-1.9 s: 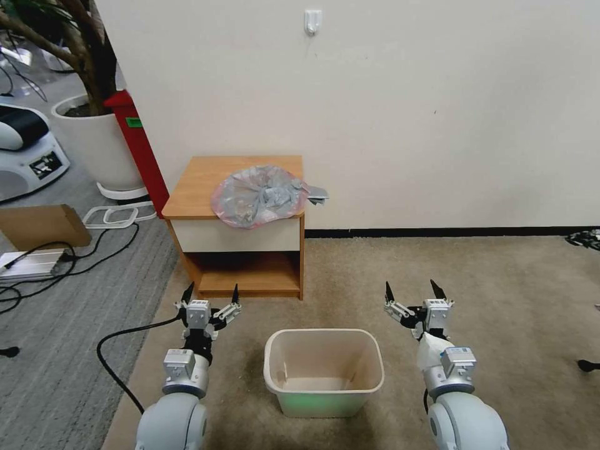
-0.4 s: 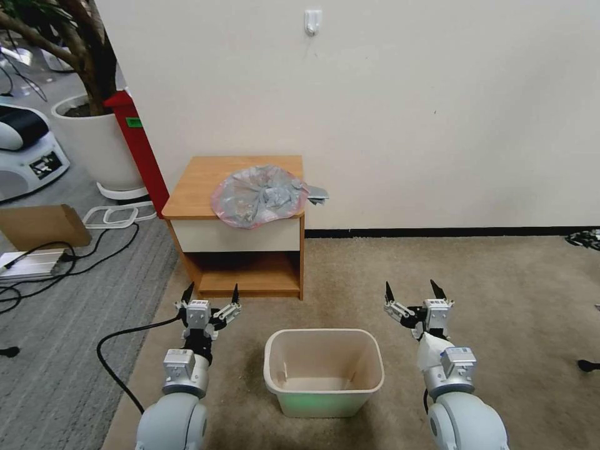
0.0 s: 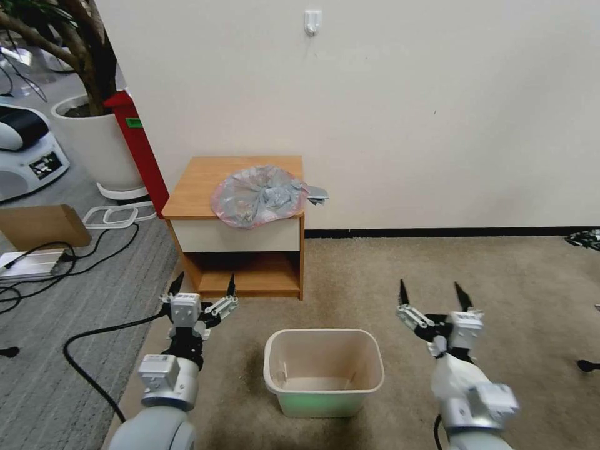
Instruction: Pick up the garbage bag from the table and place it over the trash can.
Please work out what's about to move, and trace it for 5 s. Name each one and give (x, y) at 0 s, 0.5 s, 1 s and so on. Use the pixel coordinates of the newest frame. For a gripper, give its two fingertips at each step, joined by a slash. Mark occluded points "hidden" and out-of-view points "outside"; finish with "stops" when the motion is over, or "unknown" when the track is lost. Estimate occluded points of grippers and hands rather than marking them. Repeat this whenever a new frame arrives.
robot's left gripper: (185, 273)/(234, 275) (152, 277)/(208, 280) (150, 283)/(206, 286) (148, 283)/(204, 285) (149, 282)/(205, 284) (149, 282)/(206, 284) (151, 280)/(208, 282) (152, 278)/(208, 281) (155, 276)/(211, 279) (155, 275)/(211, 278) (160, 275)/(215, 279)
robot's right gripper: (453, 284)/(401, 282) (452, 292)/(400, 287) (400, 245)/(373, 230) (342, 216)/(330, 192) (320, 213)/(310, 187) (314, 204)/(305, 179) (314, 199)/(309, 186) (314, 191)/(314, 191) (318, 200)/(318, 200) (319, 209)/(318, 205) (327, 218)/(321, 200)

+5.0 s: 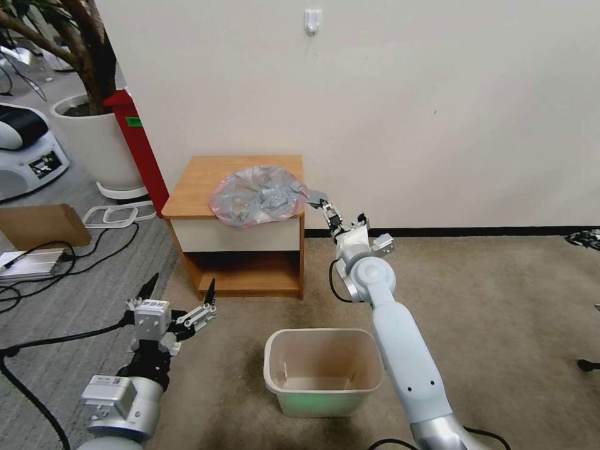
gray plastic garbage bag: (260, 196) (260, 196) (260, 196) (258, 229) (257, 262) (278, 338) (279, 361) (278, 363) (281, 363) stops
robot's left gripper: (160, 275)/(215, 279) (160, 273)/(215, 279) (159, 273)/(215, 278) (158, 272)/(214, 277) (157, 268)/(214, 273) (160, 264)/(217, 269) (157, 261)/(215, 266) (158, 262)/(215, 267) (181, 271)/(235, 277) (211, 333)/(257, 331) (219, 350)/(254, 348)
robot's right gripper: (327, 218)/(321, 200) (323, 209)/(315, 184) (320, 201)/(316, 189) (321, 196)/(321, 196) (323, 234)/(323, 234) (323, 292)/(323, 292) (350, 324)/(350, 324) (366, 350)/(356, 335) (390, 355)/(366, 323) (400, 348)/(376, 315) (404, 350)/(380, 316)

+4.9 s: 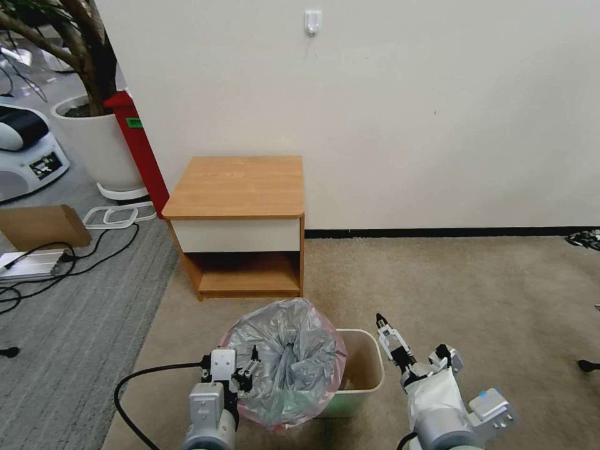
gray plastic garbage bag: (283, 363) (287, 363) (291, 363) (299, 363) (306, 364) (309, 365) (313, 367) (312, 352) (311, 336) (313, 333) (314, 332)
beige plastic trash can: (323, 372) (323, 372) (323, 372) (323, 372) (323, 372) (325, 374) (328, 375) (328, 357) (328, 339) (332, 337) (334, 338)
robot's left gripper: (220, 348)/(257, 346) (231, 352)/(264, 352) (244, 349)/(271, 351) (256, 346)/(282, 350) (262, 348)/(285, 352) (267, 353)/(287, 355) (277, 357)/(280, 357) (273, 334)/(275, 333) (273, 314)/(275, 314) (275, 303)/(277, 303) (282, 298)/(284, 298)
robot's right gripper: (402, 349)/(378, 316) (406, 350)/(383, 317) (410, 351)/(386, 318) (411, 354)/(387, 320) (413, 357)/(388, 323) (413, 361)/(387, 327) (415, 358)/(389, 324) (410, 324)/(374, 307) (372, 324)/(330, 320) (378, 319)/(337, 313) (377, 317)/(340, 311)

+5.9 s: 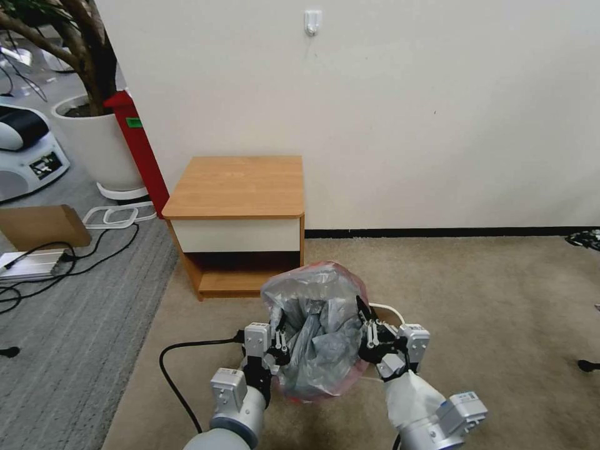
gray plastic garbage bag: (316, 330) (327, 327) (338, 323) (334, 319) (330, 314) (324, 307) (320, 299) (320, 297) (322, 297) (324, 297) (324, 292)
beige plastic trash can: (338, 340) (338, 335) (338, 330) (335, 322) (331, 315) (327, 311) (325, 307) (325, 306) (328, 306) stops
robot's left gripper: (283, 313)/(285, 313) (284, 317)/(286, 317) (281, 312)/(283, 312) (276, 308)/(277, 308) (275, 310)/(276, 309) (268, 308)/(269, 307) (267, 311)/(268, 310) (269, 308)/(270, 307) (272, 309)/(273, 308) stops
robot's right gripper: (359, 298)/(359, 298) (397, 275)/(397, 275) (407, 289)/(407, 289) (406, 292)/(406, 292) (402, 282)/(402, 282) (416, 290)/(402, 282) (415, 293)/(399, 268) (401, 303)/(384, 279) (395, 293)/(386, 281) (393, 285)/(392, 285) (396, 284)/(396, 284)

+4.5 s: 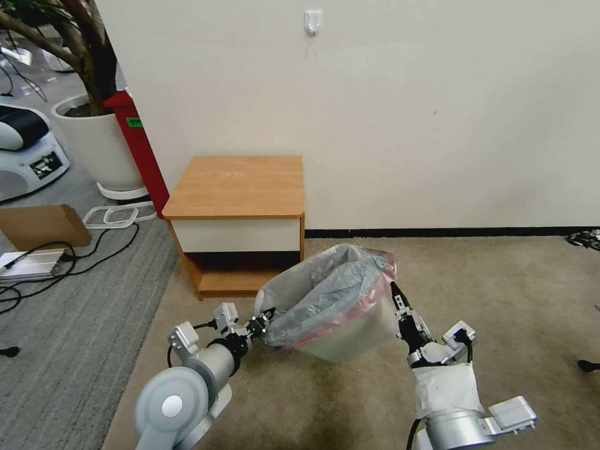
gray plastic garbage bag: (324, 297) (324, 292) (326, 292) (329, 293) (332, 295) (334, 295) (335, 295) (337, 295) (326, 289) (322, 295) (325, 297)
robot's left gripper: (273, 310)/(274, 309) (275, 309)/(276, 308) (276, 311)/(277, 310) (282, 312)/(283, 311) (284, 312)/(285, 311) (285, 313)/(286, 312) (287, 313)/(288, 312) (288, 309)/(289, 308) (274, 304)/(275, 303) stops
robot's right gripper: (393, 285)/(392, 285) (396, 284)/(396, 284) (396, 278)/(394, 271) (398, 285)/(389, 266) (392, 279)/(386, 268) (388, 276)/(387, 275) (391, 280)/(391, 280) (398, 291)/(398, 291) (419, 287)/(409, 282) (408, 261)/(380, 253) (394, 271)/(368, 258)

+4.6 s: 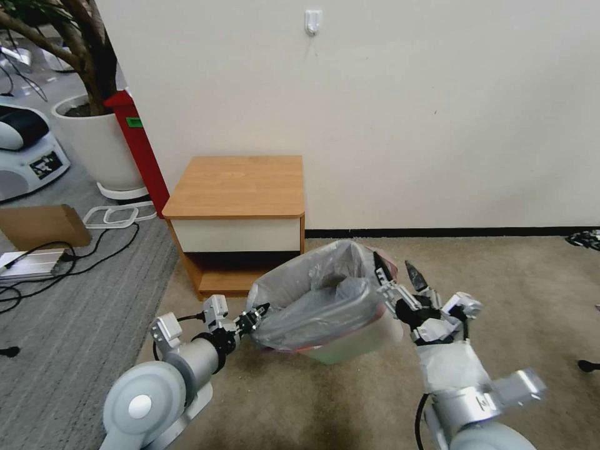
gray plastic garbage bag: (322, 297) (325, 297) (329, 297) (333, 296) (333, 292) (334, 289) (335, 288) (338, 289) (332, 291) (322, 296) (313, 300)
beige plastic trash can: (326, 304) (329, 304) (333, 304) (336, 304) (335, 298) (334, 293) (336, 292) (340, 293) (334, 295) (322, 298) (312, 301)
robot's left gripper: (268, 306)/(269, 305) (272, 304)/(274, 304) (277, 306)/(278, 305) (279, 306)/(280, 305) (282, 306)/(283, 305) (280, 294)/(281, 293) (280, 289)/(281, 288) (283, 297)/(284, 296) (281, 299)/(282, 299) (271, 297)/(272, 296) (257, 288)/(258, 288)
robot's right gripper: (406, 264)/(376, 256) (392, 270)/(370, 257) (388, 257)/(381, 251) (388, 254)/(388, 254) (392, 261)/(392, 261) (394, 267)/(389, 264) (405, 265)/(388, 254) (404, 271)/(385, 254) (415, 272)/(398, 251) (428, 256)/(406, 239) (395, 235)/(363, 258)

